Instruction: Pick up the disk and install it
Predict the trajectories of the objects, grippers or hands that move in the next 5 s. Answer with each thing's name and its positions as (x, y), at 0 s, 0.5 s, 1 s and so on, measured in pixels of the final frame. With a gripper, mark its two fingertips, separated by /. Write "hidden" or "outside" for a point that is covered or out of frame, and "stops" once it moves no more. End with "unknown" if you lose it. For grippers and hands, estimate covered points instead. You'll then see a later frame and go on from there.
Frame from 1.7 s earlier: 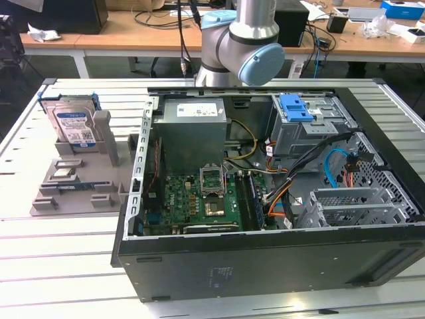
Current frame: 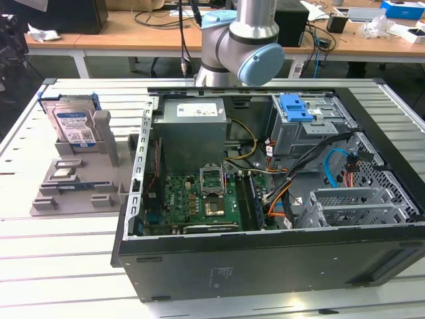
gripper: (25, 81)/(12, 98) (27, 82)/(14, 98) (28, 82)/(15, 99) (31, 83)/(18, 99) (33, 83)/(20, 100) (34, 84)/(21, 101) (35, 85)/(23, 102) (43, 89)/(31, 106) (53, 84)/(42, 99) stops

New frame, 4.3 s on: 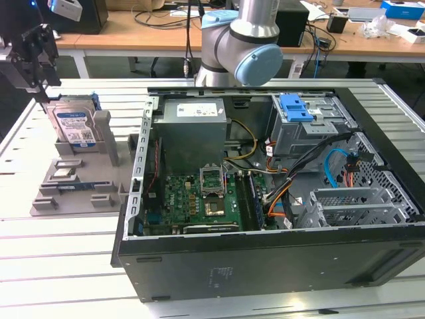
gripper: (54, 83)/(43, 99) (54, 83)/(44, 99) (56, 85)/(46, 101) (57, 87)/(47, 103) (58, 89)/(48, 104) (58, 90)/(49, 106) (59, 89)/(50, 104) (60, 87)/(51, 102) (61, 90)/(53, 105) (63, 95)/(55, 109) (64, 99)/(56, 114)

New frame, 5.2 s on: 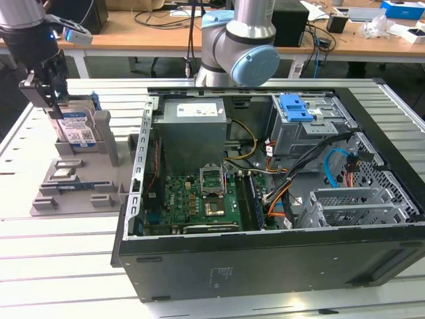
hard disk in blue caddy: (75, 123) (75, 123) (75, 123) (75, 123) (75, 123) (75, 123) (74, 122) (74, 120) (74, 119) (73, 115) (72, 110)
gripper: (64, 101)/(57, 116) (65, 102)/(57, 117) (65, 102)/(57, 117) (64, 106)/(60, 115) (64, 107)/(60, 115) (64, 107)/(60, 115) (63, 106)/(59, 114) (63, 104)/(59, 112) (62, 101)/(58, 109) (60, 96)/(56, 104) (59, 92)/(54, 100)

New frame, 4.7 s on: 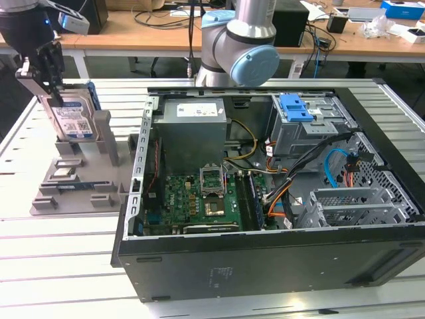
hard disk in blue caddy: (72, 113) (71, 109) (69, 104) (67, 97) (65, 89) (63, 81) (60, 71) (56, 61) (53, 51) (50, 41) (47, 31)
gripper: (60, 95)/(55, 103) (58, 89)/(53, 97) (56, 84)/(51, 92) (53, 76)/(48, 84) (51, 67)/(46, 75) (48, 58)/(43, 65) (44, 49)/(39, 56) (39, 36)/(33, 43) (34, 23)/(28, 30) (29, 9)/(22, 15) outside

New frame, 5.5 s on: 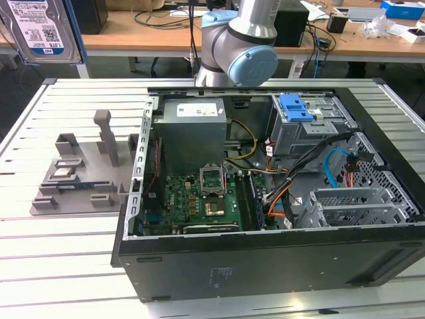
hard disk in blue caddy: (44, 21) (41, 24) (39, 27) (36, 29) (34, 32) (31, 37) (29, 43) (27, 50) (24, 56) (22, 63) (20, 70)
gripper: outside outside outside outside/(6, 0) outside/(1, 5) (3, 2)/outside outside outside outside outside outside

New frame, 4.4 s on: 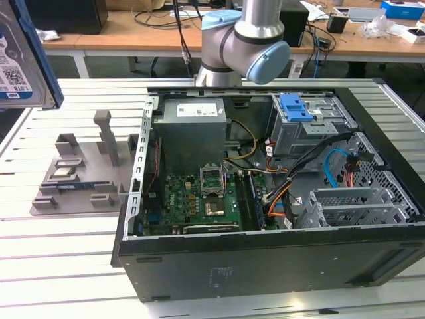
hard disk in blue caddy: (23, 61) (21, 68) (19, 75) (17, 83) (16, 90) (15, 102) (14, 113) (12, 124) (11, 136) (11, 149) (10, 160)

